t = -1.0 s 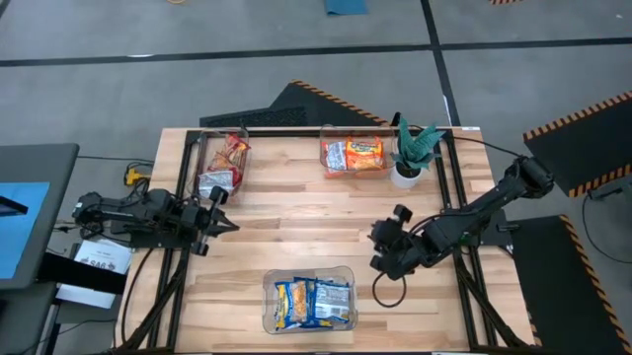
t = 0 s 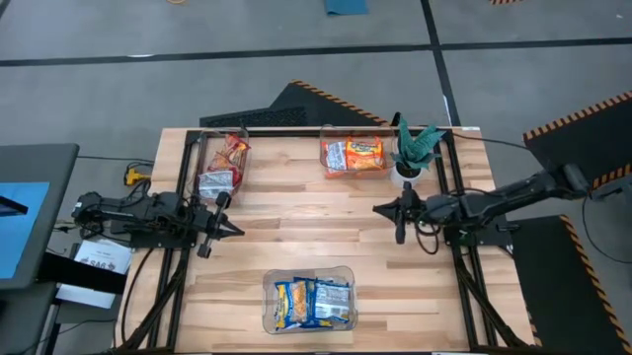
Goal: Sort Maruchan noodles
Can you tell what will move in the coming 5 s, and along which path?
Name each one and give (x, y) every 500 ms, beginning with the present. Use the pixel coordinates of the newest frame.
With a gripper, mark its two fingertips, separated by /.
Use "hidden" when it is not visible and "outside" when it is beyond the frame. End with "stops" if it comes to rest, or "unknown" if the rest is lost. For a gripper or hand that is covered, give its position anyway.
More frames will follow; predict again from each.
robot's right gripper: (372, 208)/(372, 208) (384, 209)/(384, 209) (387, 213)/(387, 213) (387, 213)/(387, 211) (395, 198)/(395, 196) stops

